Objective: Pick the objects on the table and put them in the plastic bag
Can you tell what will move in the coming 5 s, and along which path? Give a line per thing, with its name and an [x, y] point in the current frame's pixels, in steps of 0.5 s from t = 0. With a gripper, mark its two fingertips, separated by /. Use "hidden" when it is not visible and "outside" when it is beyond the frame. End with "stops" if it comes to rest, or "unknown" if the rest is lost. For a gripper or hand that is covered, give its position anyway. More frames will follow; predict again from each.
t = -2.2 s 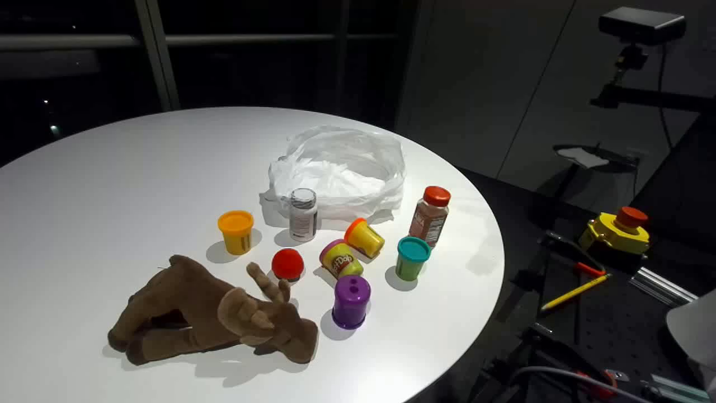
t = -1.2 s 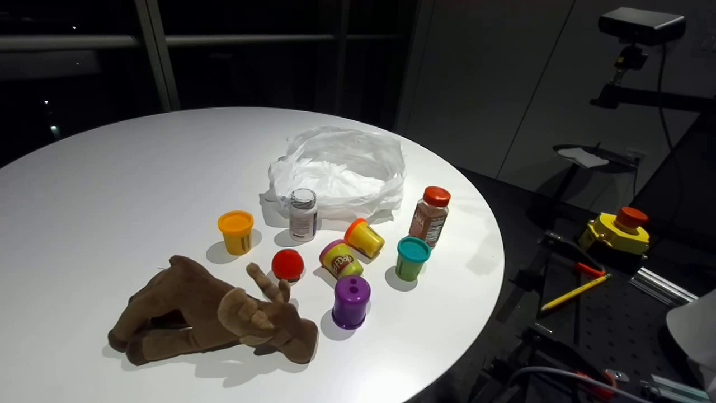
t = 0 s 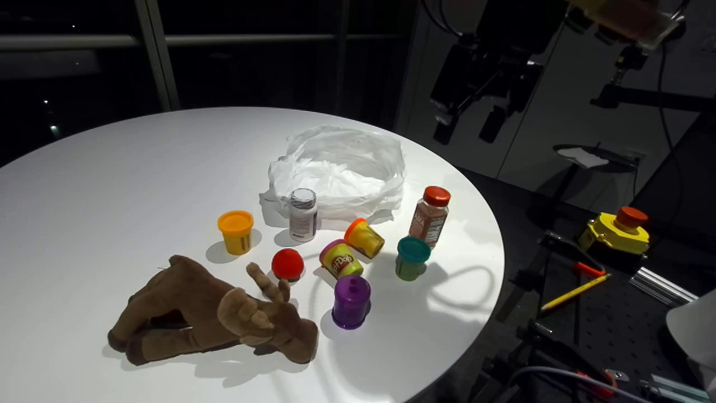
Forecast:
red-capped spice bottle: [430, 217] [430, 217] [430, 217] [430, 216] [431, 214] [437, 185] [440, 117] [406, 90] [375, 124] [370, 137] [366, 145]
gripper: [483, 140]/[442, 143] [471, 175]/[432, 186] [465, 195]/[428, 205] [455, 205]/[423, 212] [444, 204]/[424, 208] [450, 183]/[429, 187] [459, 84]/[437, 85] [418, 79]/[399, 80] [388, 113]/[370, 115] [381, 129]/[365, 131] [375, 139]/[358, 140]

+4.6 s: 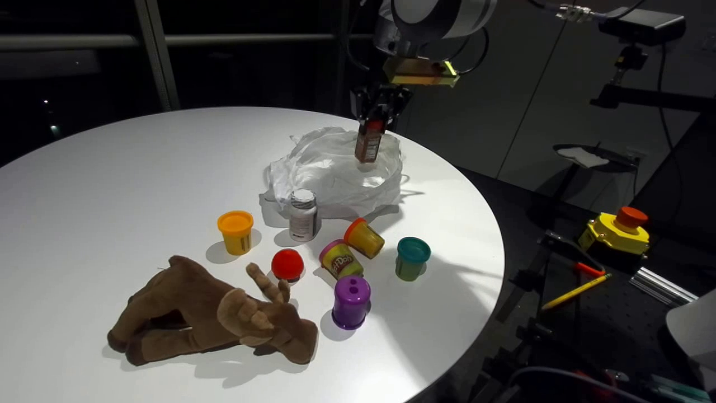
green tub with teal lid: [412, 257] [412, 257] [412, 257] [412, 257] [412, 257] [412, 257] [412, 257] [413, 256] [406, 229] [391, 179] [377, 129]
gripper: [380, 132]/[363, 133] [375, 141]/[358, 142] [375, 134]/[346, 134] [378, 114]/[341, 112] [406, 164]/[373, 175] [421, 203]/[396, 227] [430, 230]/[409, 261] [423, 233]/[405, 262] [411, 241]/[400, 256] [401, 155]/[386, 165] [380, 117]/[363, 122]

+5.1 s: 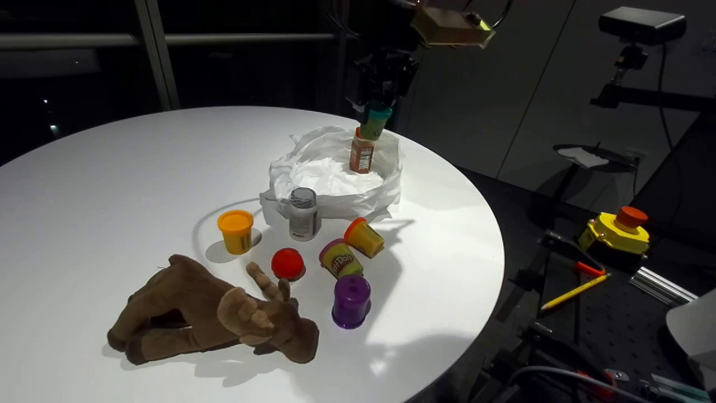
green tub with teal lid: [375, 122] [357, 138] [340, 154] [331, 157] [325, 158] [319, 158] [313, 158] stops
yellow tub with red-orange lid: [364, 237] [364, 237] [364, 237] [364, 237] [364, 237] [364, 237] [364, 237] [364, 238] [364, 239] [362, 235] [357, 209]
gripper: [377, 120]/[360, 125] [355, 137]/[338, 141] [345, 152]/[330, 156] [338, 151]/[323, 155] [335, 136]/[305, 142] [351, 129]/[317, 136] [387, 183]/[359, 202] [401, 217]/[377, 242] [393, 226]/[368, 251] [371, 237]/[357, 249] [365, 205]/[351, 213]

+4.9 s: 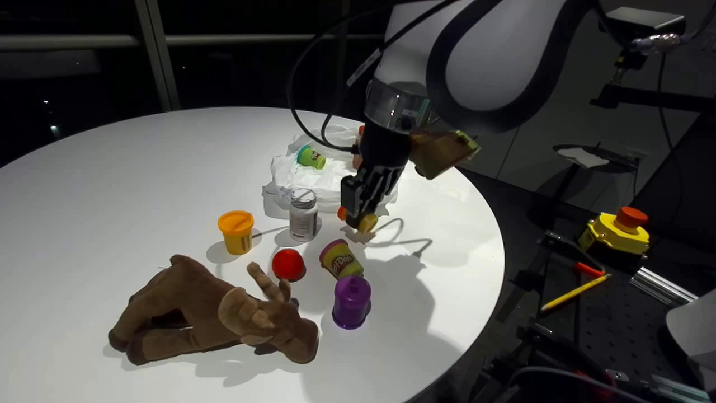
yellow tub with red-orange lid: [357, 215] [356, 172] [355, 136] [351, 145] [346, 155] stops
clear bottle with white label: [302, 215] [302, 215] [302, 215] [302, 215] [302, 215] [302, 215] [302, 215] [302, 215] [302, 215] [303, 213] [323, 178]
gripper: [365, 216]/[352, 224] [368, 142]/[353, 145] [359, 138]/[344, 140] [349, 147]/[333, 149] [349, 151]/[327, 154] [350, 121]/[313, 123] [347, 140]/[303, 146] [350, 178]/[312, 195] [338, 187]/[301, 206] [321, 192]/[289, 208] [313, 189]/[295, 198]

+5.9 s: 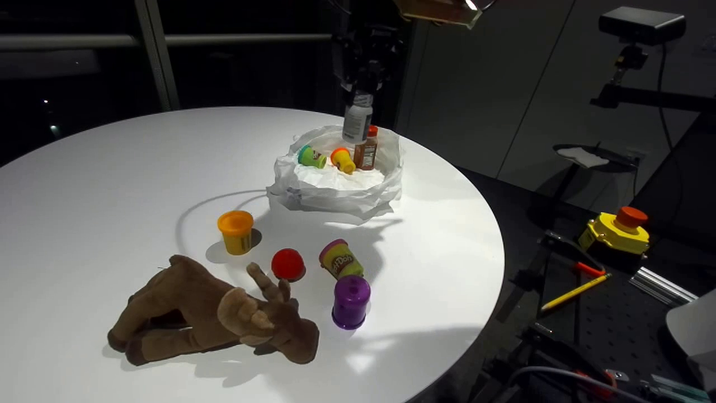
clear bottle with white label: [358, 118] [377, 150] [379, 158] [382, 166] [378, 166] [378, 166] [378, 166] hidden hidden hidden [378, 166]
yellow Play-Doh tub with magenta lid: [341, 261] [341, 261] [341, 261] [341, 261] [341, 261] [341, 261] [341, 261] [341, 261] [341, 261] [344, 260] [336, 231]
gripper: [366, 101]/[348, 103] [385, 142]/[369, 145] [389, 146]/[373, 148] [388, 154]/[372, 156] [386, 118]/[352, 122] [370, 154]/[332, 166] [366, 192]/[329, 211] [366, 218]/[329, 240] [363, 231]/[326, 255] [353, 245]/[328, 263] [344, 233]/[323, 246]

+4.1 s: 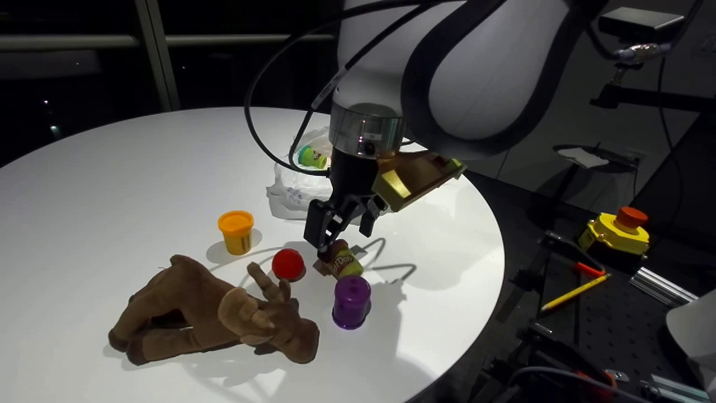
yellow Play-Doh tub with magenta lid: [341, 261] [345, 260] [332, 219] [339, 143] [327, 153] [321, 158] [324, 170] [323, 171] hidden hidden [323, 171]
gripper: [362, 234]/[325, 258] [349, 247]/[328, 261] [339, 210]/[317, 220] [348, 134]/[328, 137] [335, 144]/[315, 150] [329, 148]/[310, 155] [334, 139]/[303, 149] [345, 123]/[307, 132] [367, 166]/[322, 183] [390, 208]/[343, 237] [395, 243]/[350, 280]

